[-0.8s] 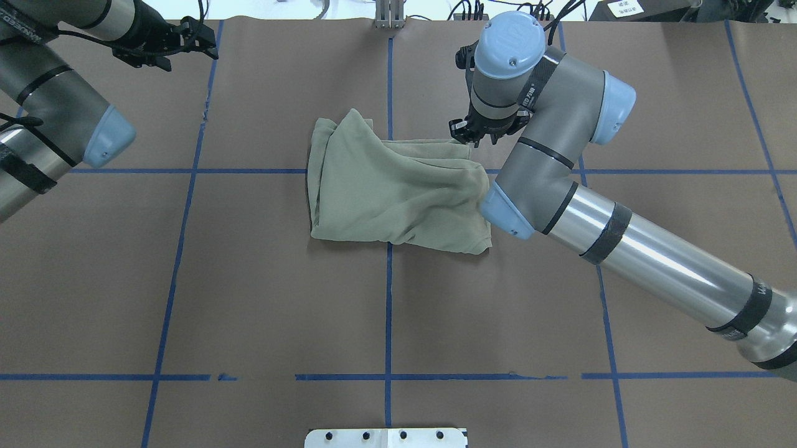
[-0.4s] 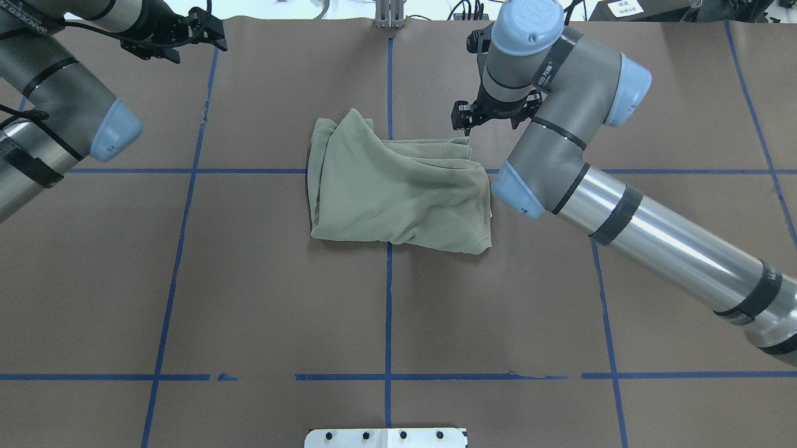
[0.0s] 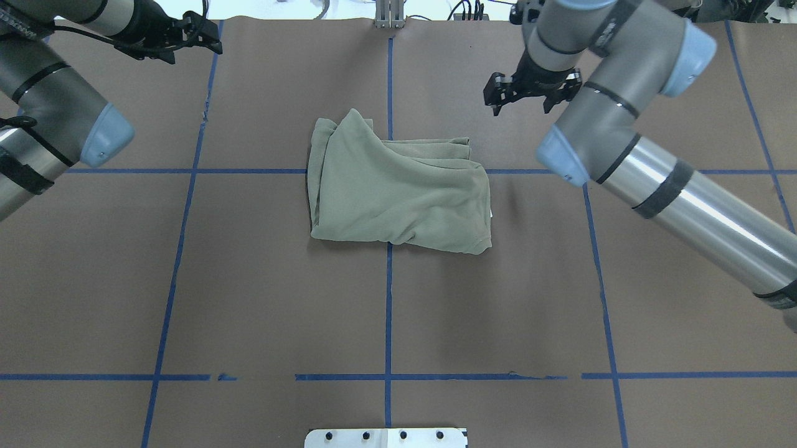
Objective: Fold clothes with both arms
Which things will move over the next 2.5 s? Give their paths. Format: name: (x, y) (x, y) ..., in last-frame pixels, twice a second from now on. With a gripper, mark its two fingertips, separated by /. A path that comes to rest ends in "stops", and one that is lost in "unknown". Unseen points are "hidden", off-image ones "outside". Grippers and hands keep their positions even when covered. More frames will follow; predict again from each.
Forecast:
robot's left gripper: (148, 59)/(192, 59) outside/(45, 50) outside outside outside outside
robot's right gripper: (545, 102)/(592, 100) (733, 110)/(783, 96) outside outside outside outside

